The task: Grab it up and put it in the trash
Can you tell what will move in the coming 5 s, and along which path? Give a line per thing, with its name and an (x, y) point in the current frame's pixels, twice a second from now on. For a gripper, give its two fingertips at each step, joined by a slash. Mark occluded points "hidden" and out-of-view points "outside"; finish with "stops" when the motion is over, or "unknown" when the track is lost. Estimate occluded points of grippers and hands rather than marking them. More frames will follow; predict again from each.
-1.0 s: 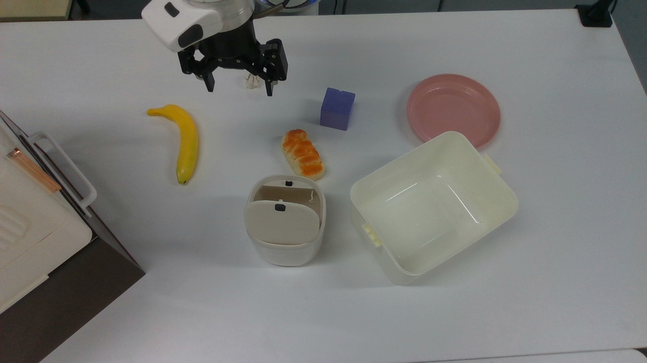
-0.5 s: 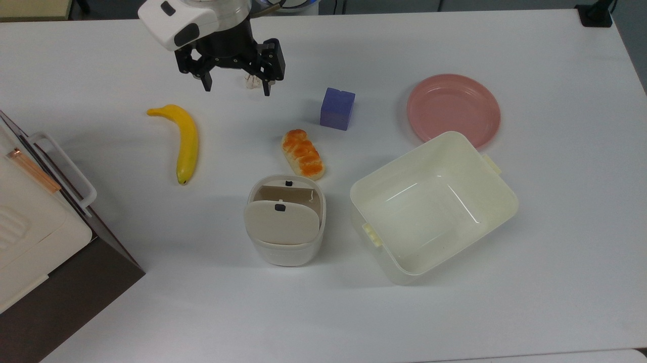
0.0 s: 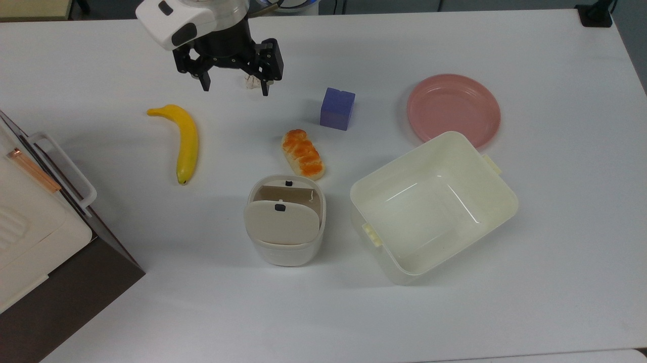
gripper: (209, 87)/(263, 91) (209, 87)/(263, 91) (208, 86)/(262, 91) (208, 87)/(262, 91) (217, 97)/(270, 99) (242, 129)/(291, 125) (233, 99)/(279, 87) (233, 76)/(276, 66) (238, 80)/(277, 69) (239, 80)/(274, 68) (246, 87)/(269, 79)

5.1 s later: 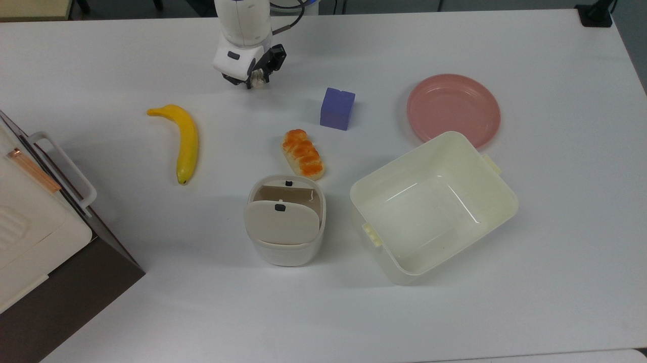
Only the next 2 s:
small crumpled paper ball: (257, 80) (248, 87) (228, 127) hidden hidden
gripper: (248, 87)/(266, 80) (243, 92)/(253, 88) (222, 134)/(236, 132) (254, 183)/(295, 188) (246, 160)/(298, 171)

